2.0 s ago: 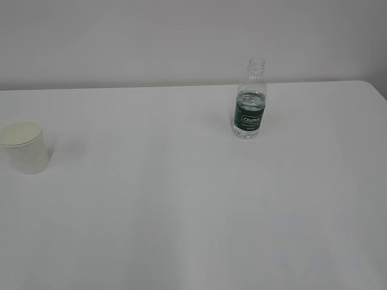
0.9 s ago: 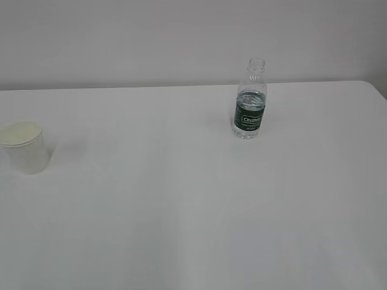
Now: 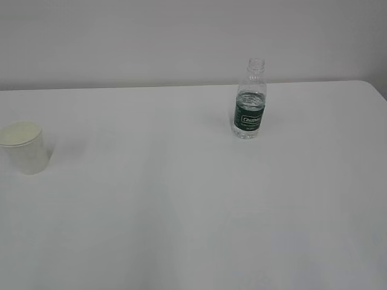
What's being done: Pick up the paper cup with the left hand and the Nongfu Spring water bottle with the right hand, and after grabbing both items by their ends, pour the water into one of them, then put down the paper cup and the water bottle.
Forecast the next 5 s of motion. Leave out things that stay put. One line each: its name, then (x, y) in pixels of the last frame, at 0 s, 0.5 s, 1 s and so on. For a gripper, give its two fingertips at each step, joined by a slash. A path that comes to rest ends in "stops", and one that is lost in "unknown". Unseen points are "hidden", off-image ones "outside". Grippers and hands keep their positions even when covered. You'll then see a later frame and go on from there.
robot's left gripper: outside outside outside outside outside outside outside outside outside outside/(10, 128) outside/(11, 156)
robot's right gripper: outside outside outside outside outside (376, 29)/outside (354, 31)/outside (313, 70)/(346, 65) (294, 102)/(324, 96) (281, 122)/(308, 117) (275, 139)/(302, 134)

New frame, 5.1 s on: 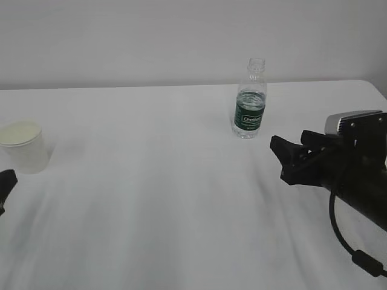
robot's left gripper: outside/(13, 174) outside/(16, 187) stops
robot's right gripper: (274, 142)/(301, 138) (268, 161)/(295, 156) (254, 150)/(283, 144) (244, 134)/(272, 128) (242, 125)/(269, 121) (240, 120)/(267, 116) (242, 119)/(268, 116) (240, 112)/(265, 109) (239, 113)/(264, 110) stops

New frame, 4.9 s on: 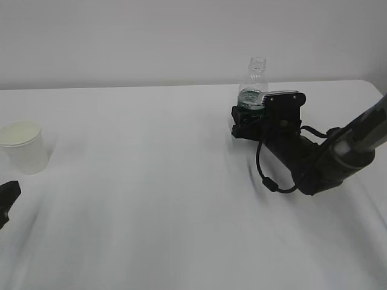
clear water bottle with green label: (252, 101) (253, 100) (254, 101) (255, 103) (256, 105) (263, 109) (270, 113) (277, 116) (284, 120) (289, 125) (287, 131)
robot's left gripper: outside/(17, 185) outside/(17, 185) outside/(17, 185) outside/(17, 185) outside/(17, 185) outside/(17, 185) outside/(17, 185) outside/(17, 185) outside/(18, 185) outside/(22, 182) outside/(33, 179)
robot's right gripper: (238, 112)/(262, 109) (237, 111)/(261, 109) (241, 111)/(258, 109) (241, 111)/(257, 109) (244, 116)/(260, 113) (249, 117)/(265, 114) (258, 126)/(276, 123) (269, 134)/(286, 130) (270, 140)/(288, 135) (271, 143)/(289, 137) (270, 152)/(288, 147)

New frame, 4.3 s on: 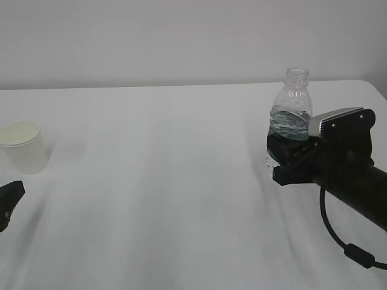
white paper cup: (25, 147) (25, 147) (25, 147) (25, 147) (25, 147) (25, 147) (26, 146) (28, 145) (29, 143) (32, 137) (29, 144)
clear water bottle with green label: (289, 123) (288, 129) (287, 135) stops
robot's left gripper: outside/(21, 185) outside/(28, 177) (7, 177)/(41, 175) (8, 156)/(42, 155) (3, 158)/(37, 155) (8, 166)/(41, 163) (18, 157)/(49, 155) (20, 159)/(51, 157) (22, 148)/(53, 147) (27, 142)/(57, 140) (26, 143)/(56, 141)
robot's right gripper: (270, 141)/(288, 135) (273, 150)/(290, 144) (266, 154)/(283, 149) stops

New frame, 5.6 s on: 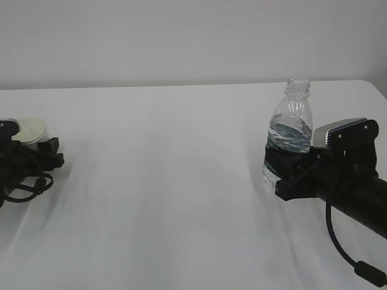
white paper cup: (32, 143) (42, 127) (73, 138) (102, 156) (143, 168) (170, 170) (186, 177) (192, 178) (195, 173) (208, 178) (223, 186)
clear water bottle with green label: (288, 137) (289, 137) (290, 137) (290, 137) (290, 137) (288, 137) (292, 130) (302, 122) (312, 119) (314, 121) (313, 124)
robot's left gripper: (35, 141)/(59, 141) (47, 125)/(71, 128) (84, 135)/(103, 141) (117, 157)/(130, 167) (158, 164)/(169, 179) (194, 167)/(204, 187) (203, 174)/(213, 195) (209, 182)/(219, 204) (209, 176)/(221, 196) (229, 167)/(239, 189) (245, 190)/(255, 215)
robot's right gripper: (269, 153)/(285, 148) (270, 152)/(286, 147) (271, 152)/(287, 147) (271, 152)/(287, 147) (271, 152)/(287, 147) (269, 154)/(284, 148) (272, 144)/(289, 137) (278, 142)/(295, 134) (290, 137)/(307, 129) (296, 144)/(314, 136) (297, 146)/(314, 135)

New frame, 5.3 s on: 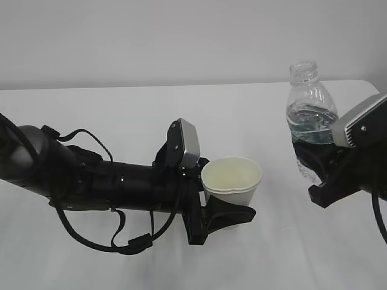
white paper cup: (231, 191) (233, 193) (233, 193) (233, 193) (237, 197) (239, 199) stops
clear water bottle with green label: (313, 126) (316, 125) (313, 128) (309, 132) (307, 135) (305, 138) (303, 141) (301, 146) (299, 145) (298, 141) (299, 139)
robot's left gripper: (245, 190)/(254, 216) (250, 193)/(258, 219) (250, 193)/(258, 219) (250, 192)/(258, 218) (257, 199)/(265, 226) stops
robot's right gripper: (297, 146)/(314, 134) (305, 145)/(321, 131) (305, 147)/(320, 130) (302, 149)/(315, 131) (303, 150)/(314, 130) (303, 150)/(313, 130) (304, 151)/(312, 130) (305, 152)/(311, 130) (306, 152)/(311, 130) (305, 143)/(310, 121) (306, 138)/(310, 116)

